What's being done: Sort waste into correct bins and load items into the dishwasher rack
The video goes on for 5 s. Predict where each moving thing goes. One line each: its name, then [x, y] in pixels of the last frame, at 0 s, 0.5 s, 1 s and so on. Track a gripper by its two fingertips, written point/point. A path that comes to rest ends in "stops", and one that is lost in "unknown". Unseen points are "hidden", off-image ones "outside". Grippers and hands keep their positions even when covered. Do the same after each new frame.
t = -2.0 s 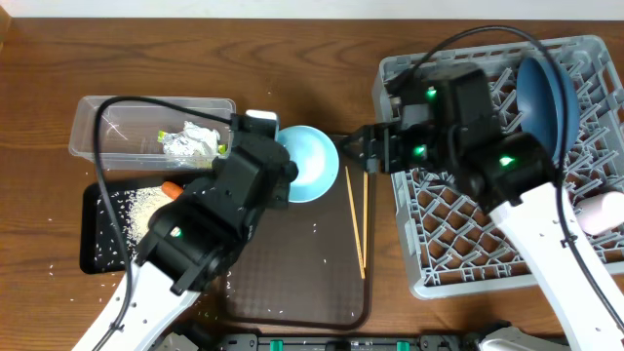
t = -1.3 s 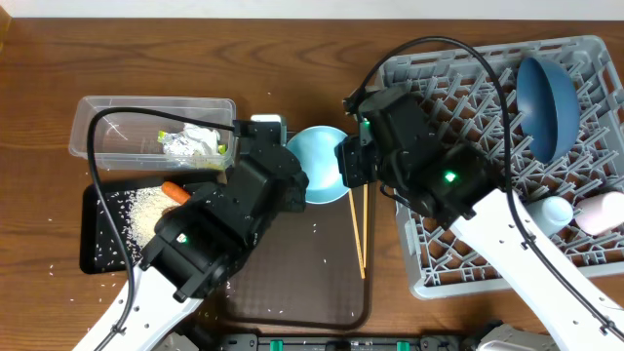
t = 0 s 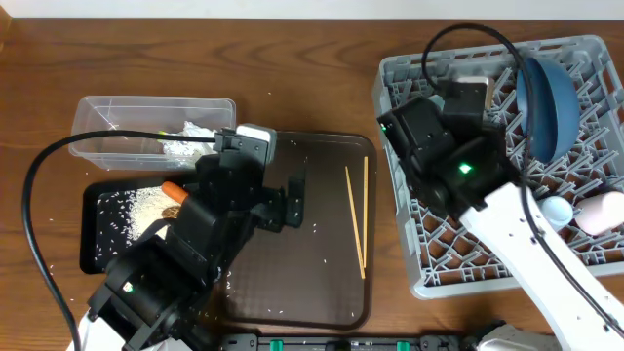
small light blue bowl: hidden [456, 119] [459, 121] [441, 125] [423, 133] [418, 135] stops
robot's left gripper: [244, 154]/[303, 169] [239, 165]/[298, 181] [238, 167]/[297, 183] [239, 167]/[297, 183] [241, 166]/[299, 183] [241, 169]/[299, 186] [187, 170]/[254, 180] [144, 195]/[214, 195] stops
robot's right gripper: [488, 125]/[488, 125] [471, 114]/[471, 114] [482, 119]/[482, 119] [460, 126]/[464, 125] [427, 143]/[450, 129] [394, 146]/[430, 129] [338, 175]/[372, 160] [328, 195]/[357, 190] [337, 205]/[361, 205] [339, 203]/[357, 202] [349, 209]/[349, 209]

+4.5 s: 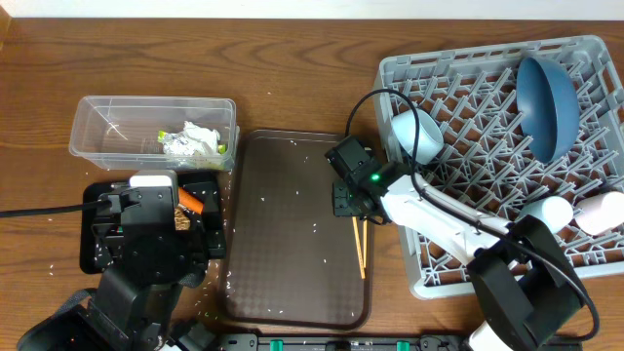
wooden chopstick: [355, 222] [352, 227] [377, 186] [476, 164] [471, 170] [455, 190] hidden [455, 190] hidden [455, 190] [455, 190]
wooden chopstick: [366, 212] [366, 212] [366, 212] [366, 212] [366, 212] [366, 212] [366, 212] [360, 204] [347, 187] [427, 136] [480, 147]
robot's right gripper: [339, 203]/[357, 202] [349, 209]/[349, 209] [377, 167]/[377, 167] [479, 139]/[479, 139] [466, 145]/[473, 144] [388, 151]/[405, 145] [341, 199]/[359, 197] [350, 201]/[361, 202] [344, 184]/[344, 184] [446, 116]/[446, 116] [472, 130]/[474, 129]

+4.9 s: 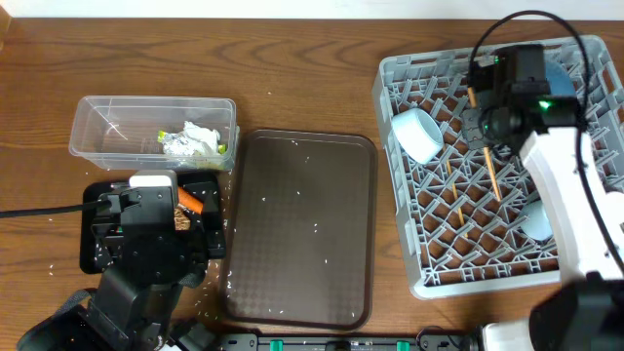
wooden chopstick: [485, 143] [460, 164] hidden hidden [464, 165] stops
robot's left gripper: [142, 195]/[212, 194] [142, 195]/[212, 194] [142, 195]/[212, 194] [142, 195]/[212, 194] [142, 195]/[212, 194] [142, 195]/[212, 194] [141, 195]/[212, 194] [142, 195]/[211, 194] [141, 195]/[211, 195] [115, 170]/[180, 150] [130, 196]/[191, 188]
robot's right gripper: [477, 125]/[477, 125] [450, 133]/[472, 128] [346, 182]/[384, 138] [409, 194]/[466, 149] [446, 216]/[506, 192] [439, 212]/[494, 198] [423, 212]/[473, 194] stops

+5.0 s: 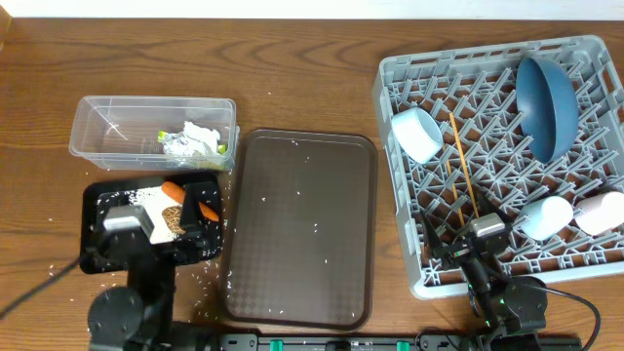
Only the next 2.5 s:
robot's left gripper: [130, 196]/[191, 188] [155, 196]/[210, 192] [166, 197]/[218, 193] stops

